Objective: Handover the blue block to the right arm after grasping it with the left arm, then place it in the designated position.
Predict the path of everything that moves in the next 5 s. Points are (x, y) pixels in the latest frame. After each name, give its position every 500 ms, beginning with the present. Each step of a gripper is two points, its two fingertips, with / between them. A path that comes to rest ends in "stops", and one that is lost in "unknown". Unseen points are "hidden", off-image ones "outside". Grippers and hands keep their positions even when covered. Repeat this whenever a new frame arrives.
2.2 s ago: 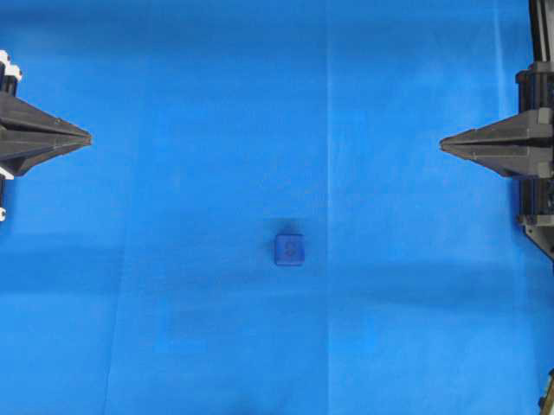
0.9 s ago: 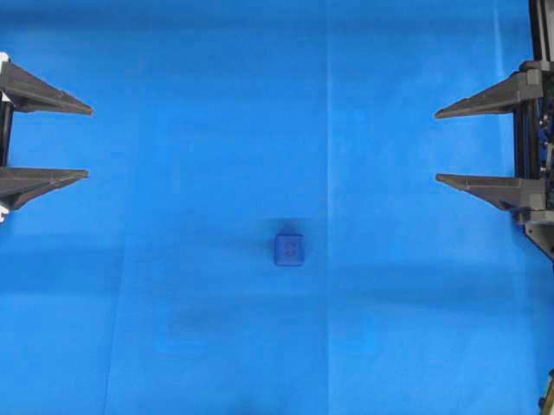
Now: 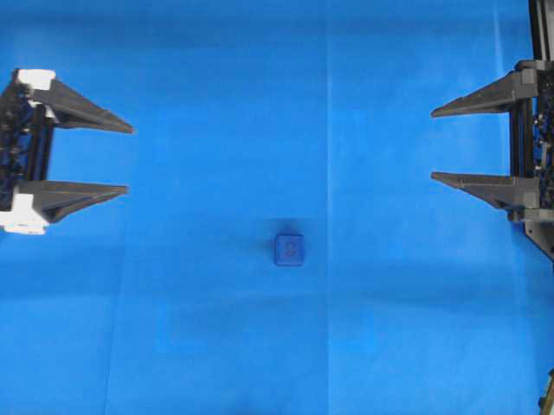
robot's left gripper: (131, 121)/(119, 196) (217, 146)/(208, 221) (305, 166)/(299, 241) (319, 176)/(314, 249) (313, 201)/(309, 269) (303, 209)/(299, 276) (303, 209)/(299, 276) (304, 209)/(299, 276) (308, 211)/(304, 277) (306, 229)/(304, 290) (303, 240)/(302, 296)
robot's right gripper: (441, 183)/(436, 105) (440, 182)/(435, 104) (440, 182)/(434, 104) (439, 182)/(434, 104) (439, 182)/(434, 104) (437, 182)/(432, 105) (436, 183)/(431, 105) (436, 183)/(431, 106) (433, 184)/(428, 107) (428, 185)/(423, 109) (425, 187)/(420, 111)

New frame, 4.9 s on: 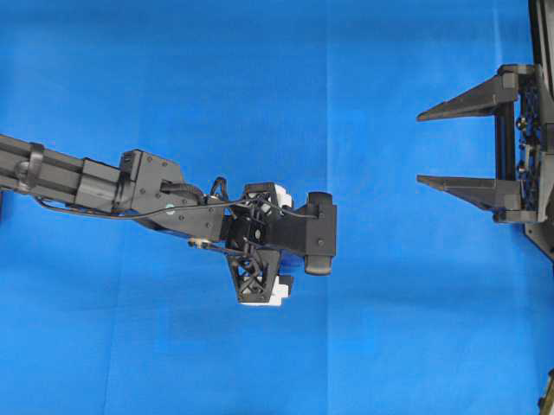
blue block: (289, 250) (288, 250) (286, 250) (285, 251) (279, 239) (275, 231) (274, 229) (274, 229) (274, 229) (274, 228) (263, 220)
robot's left gripper: (303, 239)/(301, 295) (302, 242)/(301, 293) (300, 251)/(299, 282) (295, 249)/(293, 281) (298, 237)/(296, 273) (291, 226)/(288, 265) (290, 226)/(288, 265) (291, 226)/(288, 265) (290, 226)/(288, 265) (290, 222)/(286, 262) (280, 209)/(275, 251)

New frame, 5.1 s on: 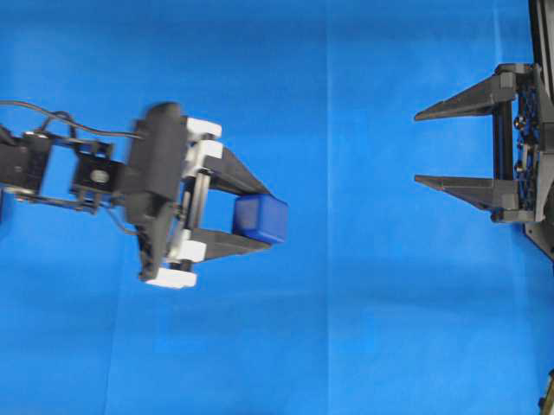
blue block: (261, 218) (244, 207) (228, 197) (225, 193) (226, 191) stops
robot's left gripper: (276, 204)/(270, 247) (240, 179)/(233, 223) (240, 178)/(233, 222) (240, 178)/(233, 222) (240, 175)/(234, 219) stops
robot's right gripper: (422, 187)/(418, 111) (421, 187)/(417, 112) (420, 187)/(416, 110) (422, 216)/(416, 140) (418, 209)/(421, 162) (415, 207)/(420, 168) (415, 207)/(420, 168) (414, 208)/(418, 168) (381, 210)/(376, 171) (289, 213)/(269, 175) (229, 216)/(200, 178)

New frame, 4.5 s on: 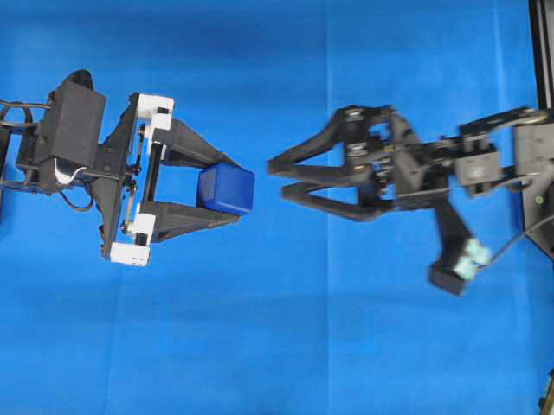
blue block: (226, 188) (226, 188) (225, 188) (225, 188) (226, 187) (255, 182) (320, 174) (332, 175) stops
robot's left gripper: (240, 172)/(234, 216) (240, 172)/(234, 215) (240, 171)/(234, 215) (240, 171)/(234, 214) (243, 153)/(231, 232) (241, 150)/(231, 228) (228, 146)/(217, 224) (228, 144)/(217, 223) stops
robot's right gripper: (293, 213)/(274, 174) (230, 216)/(202, 178) (224, 210)/(202, 182) (223, 202)/(205, 181) (225, 198)/(207, 175) (244, 195)/(227, 173) (313, 185)/(301, 162) (327, 187)/(316, 159) (325, 200)/(318, 154) stops

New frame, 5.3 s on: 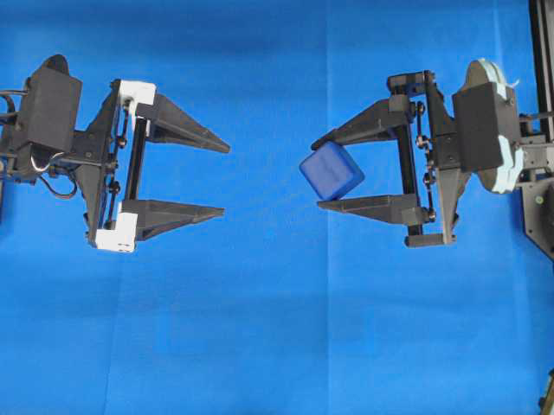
blue block: (332, 171) (332, 171) (337, 173) (355, 183) (358, 184) (355, 188) (333, 202) (307, 219) (282, 236) (277, 239) (282, 240)
robot's right gripper: (323, 200)/(319, 155) (323, 199)/(320, 155) (329, 202)/(327, 160) (349, 210)/(349, 171) (350, 211)/(350, 171) (349, 211)/(349, 171) (320, 246)/(318, 211) (292, 259)/(291, 228) (276, 264)/(275, 235) (276, 266)/(276, 236) (275, 275)/(275, 226)

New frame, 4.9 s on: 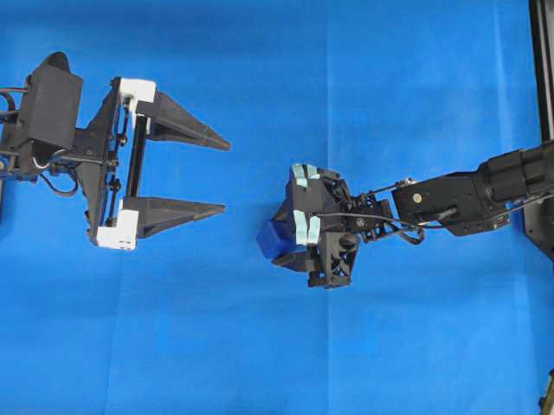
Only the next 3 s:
blue block: (277, 239) (298, 244) stops
robot's right gripper: (276, 266)/(275, 234) (271, 274)/(272, 220) (278, 260)/(279, 197) (321, 228)/(321, 155) (331, 224)/(330, 149) (367, 218)/(360, 141) (379, 211)/(372, 136)

